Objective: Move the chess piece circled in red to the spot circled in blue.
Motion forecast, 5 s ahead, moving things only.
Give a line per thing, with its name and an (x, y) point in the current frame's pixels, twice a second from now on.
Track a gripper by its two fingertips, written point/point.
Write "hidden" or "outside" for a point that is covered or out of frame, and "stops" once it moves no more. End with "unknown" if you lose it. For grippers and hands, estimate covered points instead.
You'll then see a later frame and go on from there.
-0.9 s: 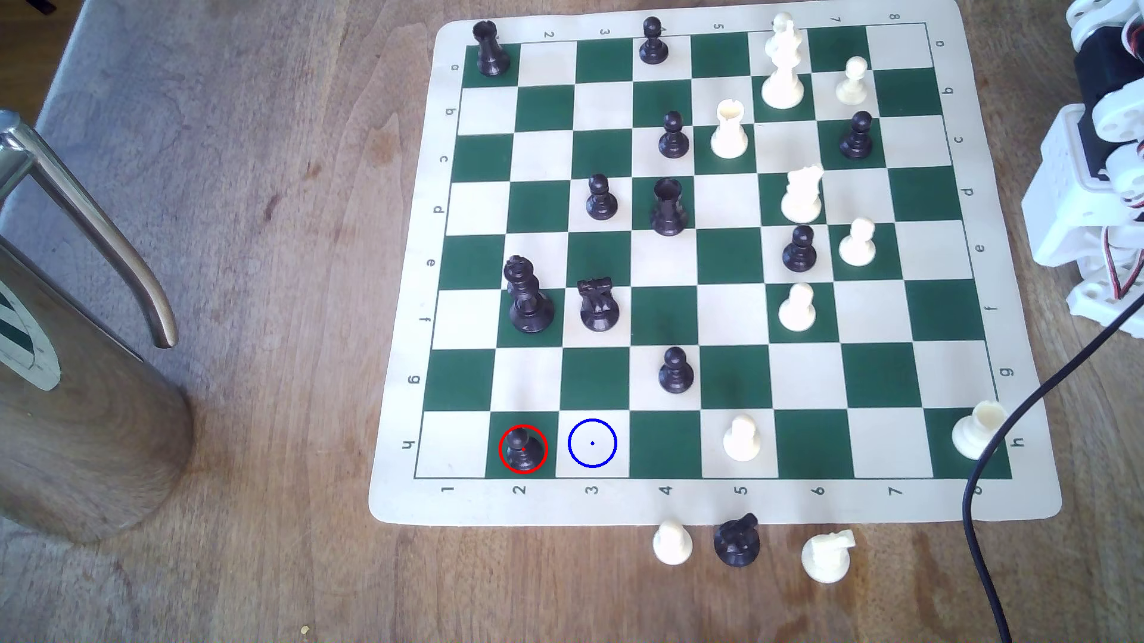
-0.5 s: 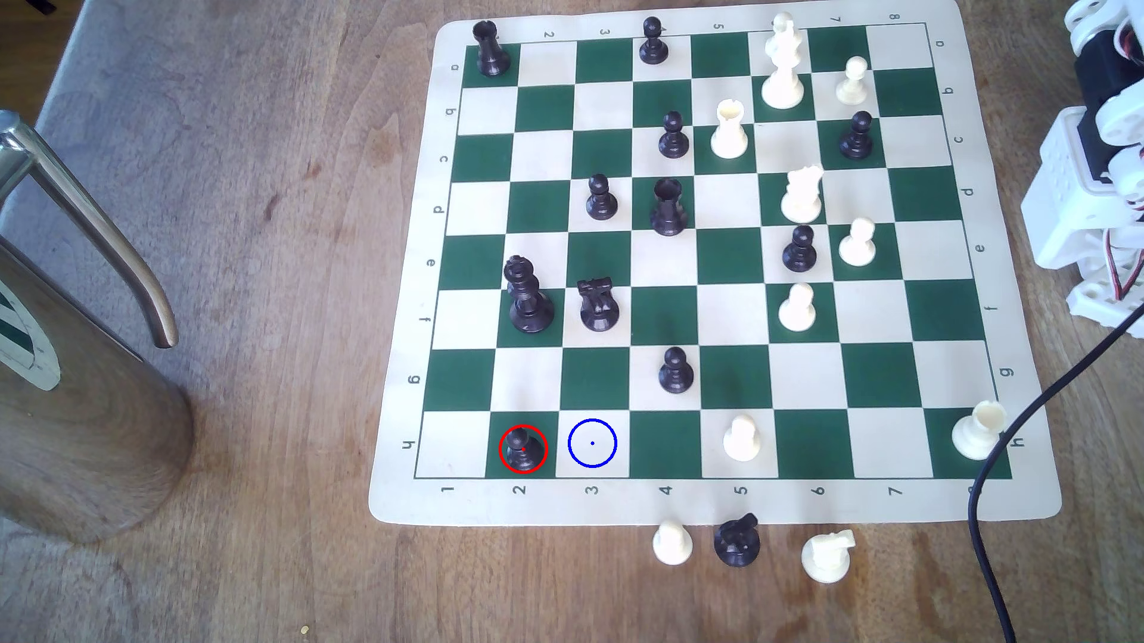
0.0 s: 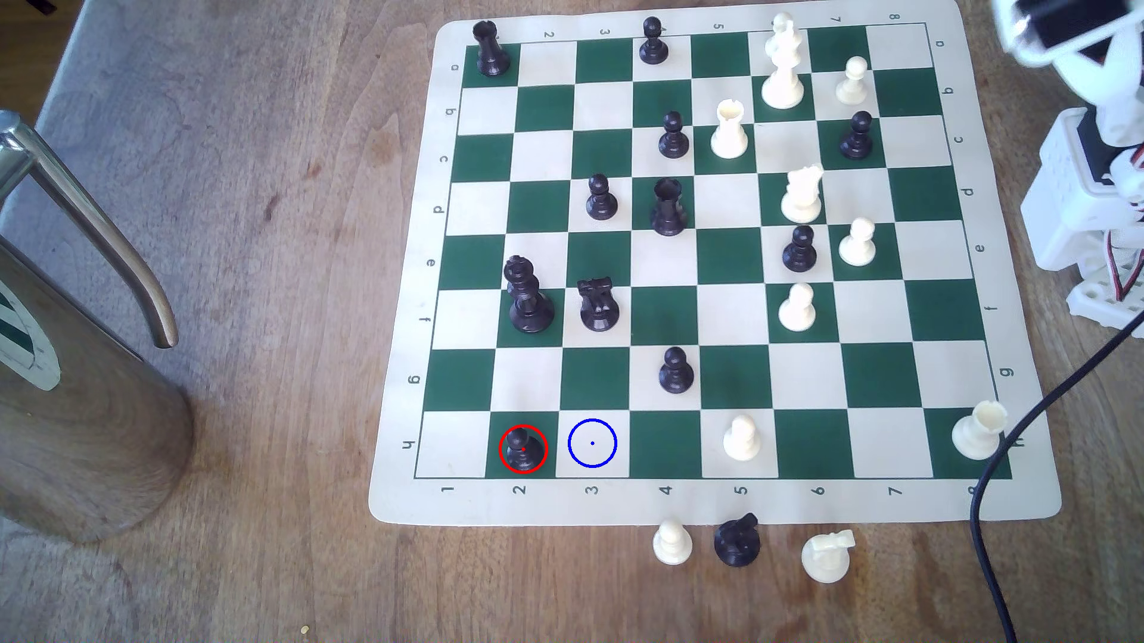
gripper: outside (736, 192)/(749, 220) (719, 280)/(723, 289) (623, 328)/(633, 380) (582, 406)/(582, 453) (531, 418)/(528, 466) (530, 420)/(525, 468) (526, 427)/(521, 474) (512, 434)/(509, 479) (511, 432)/(510, 437) (503, 430)/(502, 435)

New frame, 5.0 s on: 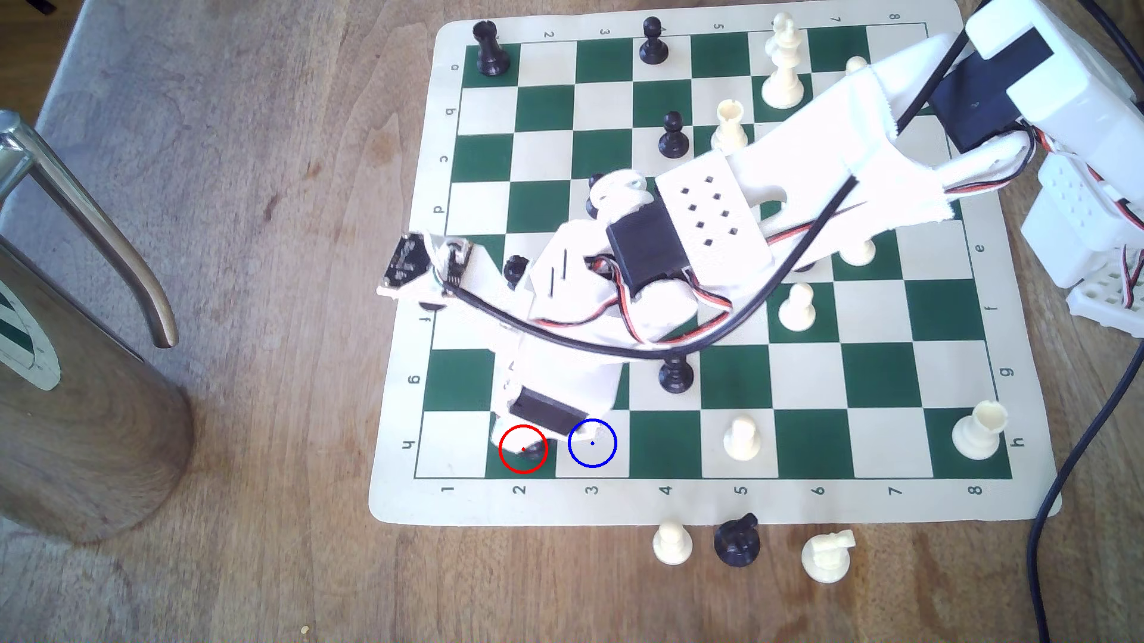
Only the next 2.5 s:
black pawn: (524, 438) (536, 393) (584, 429) (590, 439) (594, 445) hidden
gripper: (503, 430)/(502, 435) (505, 383)/(504, 388) (551, 418)/(551, 423) (551, 428)/(550, 433) (563, 434)/(563, 439) (591, 432)/(590, 464)

